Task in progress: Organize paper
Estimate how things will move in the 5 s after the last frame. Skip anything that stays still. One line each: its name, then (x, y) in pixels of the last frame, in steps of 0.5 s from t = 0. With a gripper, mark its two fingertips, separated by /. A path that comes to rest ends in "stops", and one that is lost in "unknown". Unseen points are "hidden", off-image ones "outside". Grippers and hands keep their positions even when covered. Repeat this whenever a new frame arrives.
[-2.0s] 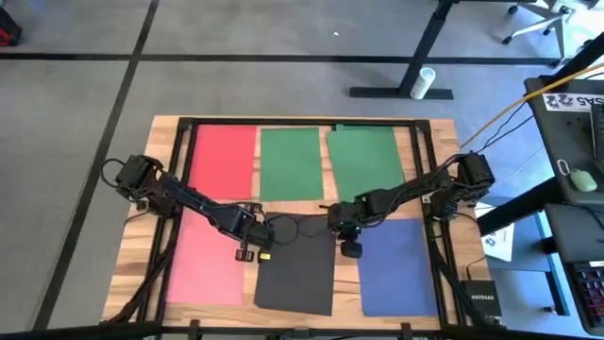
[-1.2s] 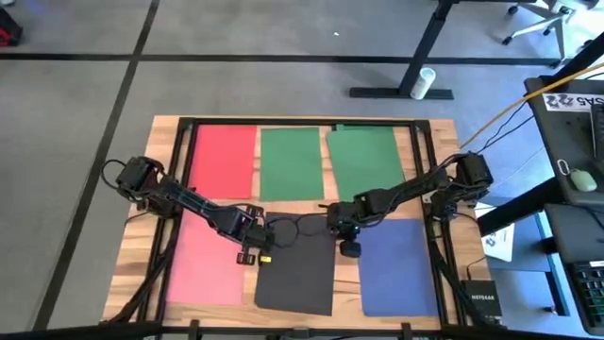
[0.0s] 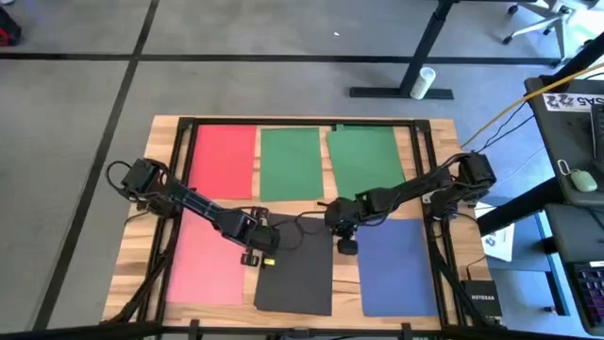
left gripper: (269, 245)/(270, 239) (262, 260)/(264, 255) (256, 277)/(259, 272) (258, 285)/(260, 280) (262, 286)/(264, 282) (263, 287)/(266, 282) (264, 287)/(267, 282) (264, 279)/(266, 274) (261, 266)/(263, 261) (262, 258)/(264, 252) (268, 255)/(269, 249)
right gripper: (331, 228)/(331, 222) (339, 242)/(337, 236) (342, 264)/(340, 258) (341, 275)/(339, 270) (337, 278)/(335, 273) (334, 280)/(333, 274) (334, 280)/(332, 274) (337, 273)/(335, 267) (343, 262)/(341, 256) (339, 241)/(338, 235) (338, 237)/(337, 231)

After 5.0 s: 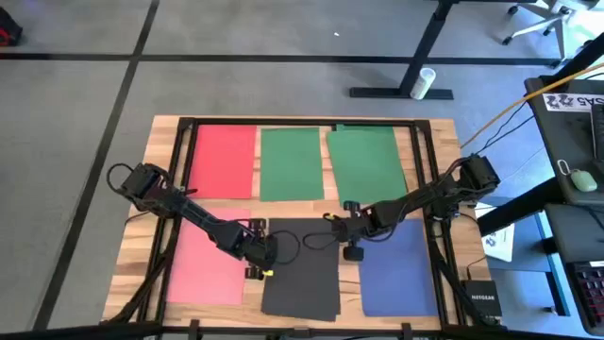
right gripper: (338, 237)/(337, 231) (336, 232)/(335, 227) (336, 233)/(335, 227) (337, 233)/(336, 227) (337, 230)/(336, 224) (336, 228)/(335, 222) (335, 228)/(334, 222) (334, 226)/(333, 220) (333, 226)/(332, 220) (331, 223)/(330, 218) (329, 220)/(328, 215)

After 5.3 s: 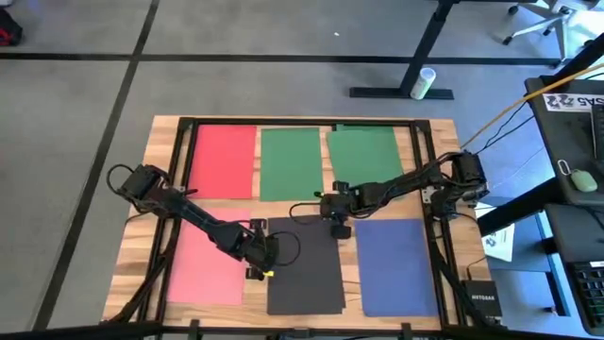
right gripper: (327, 217)/(327, 212) (327, 218)/(327, 214) (327, 219)/(327, 214) (327, 219)/(327, 214) (327, 219)/(327, 214) (328, 220)/(328, 215) (329, 221)/(329, 216) (332, 220)/(332, 212) (339, 216)/(340, 203) (342, 215)/(343, 200) (341, 207)/(341, 201)

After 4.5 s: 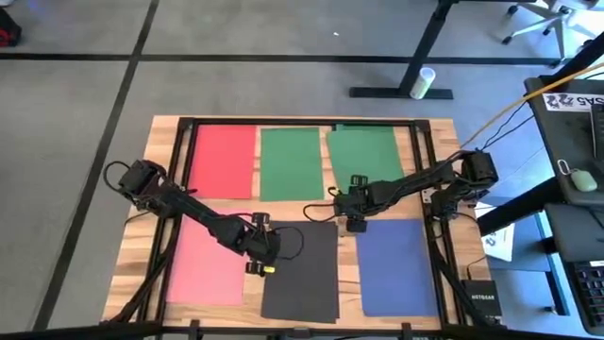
green paper sheet: (366, 165) (366, 161) (366, 161) (366, 161) (365, 161) (353, 163) (334, 166) (313, 168) (295, 168) (290, 166) (288, 165)
left gripper: (270, 251)/(271, 246) (271, 248)/(272, 243) (271, 248)/(272, 243) (271, 248)/(272, 243) (271, 248)/(272, 243) (271, 250)/(272, 244) (270, 252)/(271, 247) (269, 249)/(270, 246) (267, 245)/(267, 243) (264, 246)/(264, 244) (260, 236)/(260, 233)
right gripper: (342, 215)/(343, 200) (341, 207)/(341, 201) (338, 210)/(339, 203) (339, 210)/(341, 199) (338, 203)/(339, 197) (331, 201)/(331, 197) (319, 201)/(319, 197) (307, 199)/(308, 195) (296, 195)/(297, 191) (284, 191)/(285, 187) (277, 190)/(277, 186)

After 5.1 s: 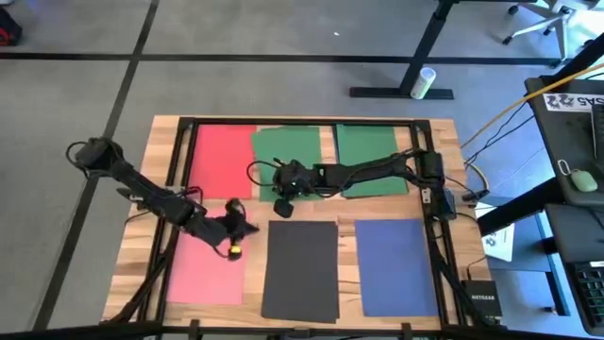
left gripper: (259, 230)/(259, 228) (255, 202)/(254, 198) (256, 192)/(254, 188) (258, 187)/(256, 182) (259, 187)/(257, 182) (259, 186)/(257, 182) (259, 185)/(257, 181) (259, 184)/(257, 180) (258, 176)/(256, 172) (257, 166)/(254, 162) (256, 156)/(253, 152)
right gripper: (277, 190)/(277, 186) (276, 192)/(278, 185) (286, 192)/(288, 183) (304, 191)/(305, 181) (312, 192)/(313, 183) (316, 193)/(317, 185) (318, 193)/(319, 186) (321, 193)/(322, 188) stops

